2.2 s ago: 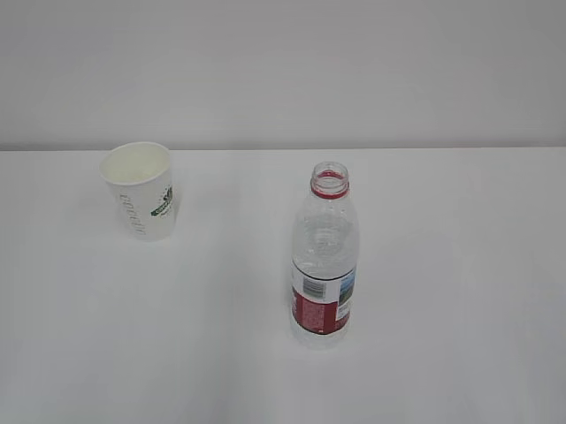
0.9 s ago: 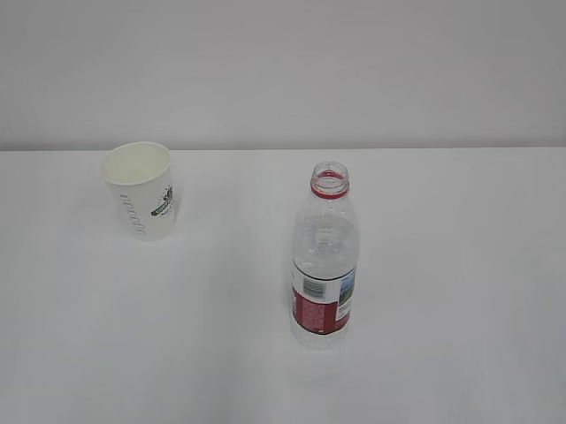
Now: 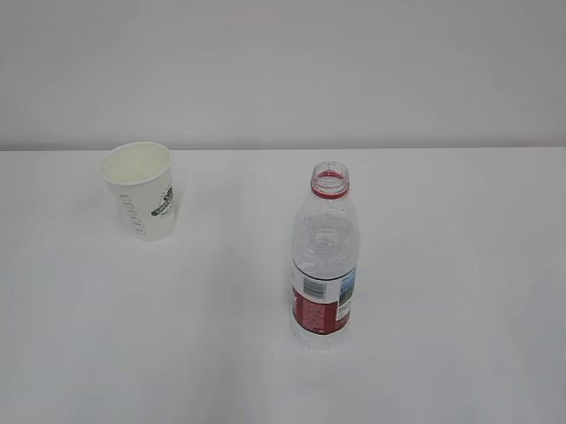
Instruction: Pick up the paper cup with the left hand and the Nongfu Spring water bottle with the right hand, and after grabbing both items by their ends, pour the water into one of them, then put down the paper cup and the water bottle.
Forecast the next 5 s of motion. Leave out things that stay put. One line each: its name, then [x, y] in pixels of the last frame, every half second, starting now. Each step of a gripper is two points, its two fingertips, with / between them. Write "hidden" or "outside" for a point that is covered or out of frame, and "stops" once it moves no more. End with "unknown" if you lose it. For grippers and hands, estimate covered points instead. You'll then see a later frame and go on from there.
robot's right gripper: outside outside outside outside outside outside outside outside outside [550, 118]/outside [545, 148]/outside

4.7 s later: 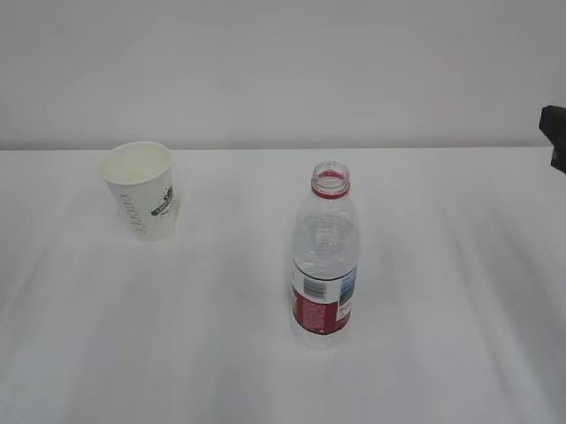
robot's left gripper: outside outside outside outside/[37, 277] [21, 295]/[59, 309] [28, 298]/[64, 313] [38, 303]/[72, 320] [48, 308]/[77, 327] [45, 304]/[79, 330] [41, 301]/[79, 330] [41, 301]/[79, 330]
robot's right gripper: [548, 125]/outside [542, 174]/outside [523, 232]/outside [502, 276]/[548, 264] [478, 289]/[521, 271] [458, 307]/[497, 281] [456, 309]/[494, 282] [450, 316]/[487, 287] [441, 330]/[480, 289] [418, 349]/[453, 303] [403, 320]/[436, 277]

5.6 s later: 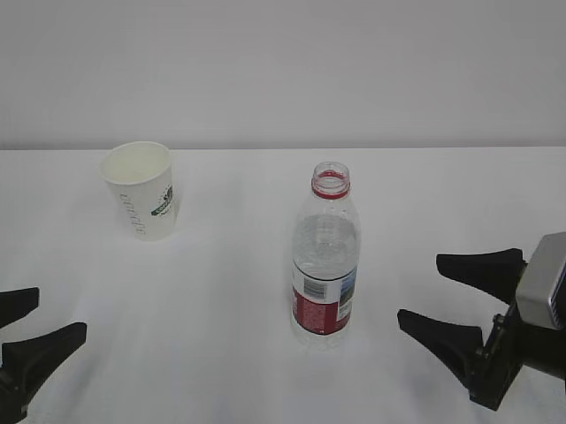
clear water bottle with red label: [325, 259] [325, 259] [325, 259] [325, 259] [325, 259] [325, 259] [325, 259] [323, 260] [322, 258] [323, 255] [329, 239]
robot's left gripper: [41, 301]/[79, 330] [41, 301]/[79, 330] [38, 299]/[77, 327] [37, 298]/[76, 325] [37, 298]/[75, 324] [32, 295]/[71, 320] [30, 294]/[70, 318] [29, 294]/[69, 318] stops
robot's right gripper: [405, 316]/[437, 268] [390, 330]/[416, 281] [377, 322]/[399, 274] [368, 314]/[387, 267] [339, 305]/[358, 255] [336, 325]/[354, 279] [303, 316]/[320, 270] [287, 304]/[303, 262] [288, 300]/[302, 264] [288, 300]/[302, 264] [292, 276]/[309, 243]

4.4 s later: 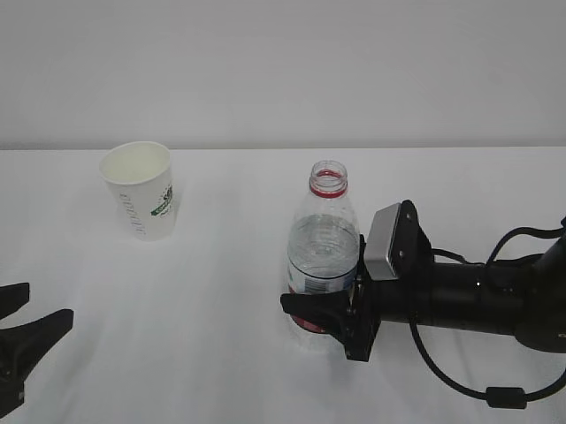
clear water bottle with red label: [322, 258] [327, 244] [338, 216] [349, 187] [376, 185] [426, 184] [455, 183] [481, 181] stops
robot's left gripper: [32, 295]/[66, 317] [31, 295]/[66, 316] [31, 295]/[65, 316] [26, 293]/[61, 312] [26, 293]/[61, 312] [26, 293]/[60, 312] [26, 293]/[60, 312] [26, 293]/[60, 312] [24, 292]/[58, 310] [19, 289]/[64, 312] [40, 256]/[89, 278]
robot's right gripper: [288, 300]/[302, 264] [292, 282]/[308, 248] [296, 249]/[315, 217] [311, 226]/[334, 197] [335, 225]/[363, 199] [382, 217]/[417, 197] [406, 230]/[443, 212] [432, 209]/[474, 196] [434, 208]/[476, 195] [434, 208]/[476, 195] [430, 210]/[471, 196]

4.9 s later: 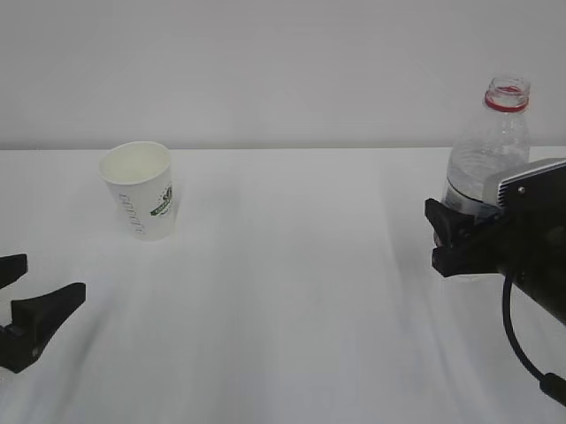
robot's left gripper: [33, 263]/[83, 286] [65, 233]/[110, 252] [98, 228]/[137, 245] [116, 223]/[153, 240] [116, 207]/[154, 223] [119, 207]/[157, 223] [128, 213]/[166, 227] [135, 200]/[172, 215] [138, 187]/[175, 202] [142, 191]/[172, 203] [139, 194]/[169, 206]

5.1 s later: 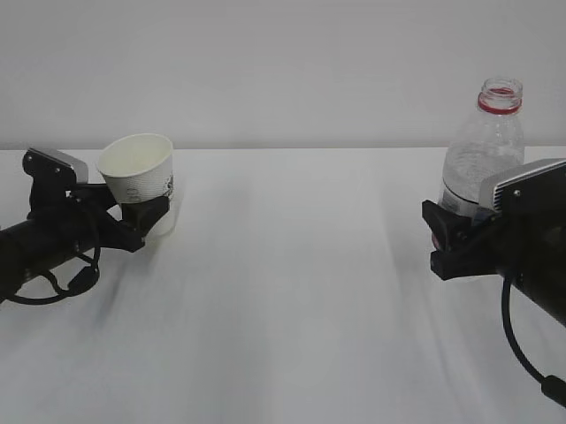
white paper cup: [140, 183] [119, 181] [107, 185] [121, 210] [138, 234] [152, 257] [204, 293] [249, 325] [293, 307] [327, 338] [339, 344]
clear water bottle with red label: [479, 183] [480, 184] [480, 190] [477, 208] [471, 223] [465, 239] [460, 243] stops
robot's left gripper: [135, 193]/[166, 205] [116, 193]/[149, 206] [105, 196]/[139, 213] [125, 220]/[153, 243] [145, 243]/[167, 275] [155, 261]/[171, 299] [207, 294]/[218, 344] [251, 323]/[262, 384] [295, 304]/[307, 373] [322, 330]/[333, 407] [330, 337]/[345, 411]
robot's right gripper: [428, 210]/[470, 196] [428, 210]/[470, 196] [433, 223]/[475, 208] [423, 236]/[463, 219] [412, 244]/[450, 225] [415, 268]/[453, 248] [411, 271]/[447, 249] stops

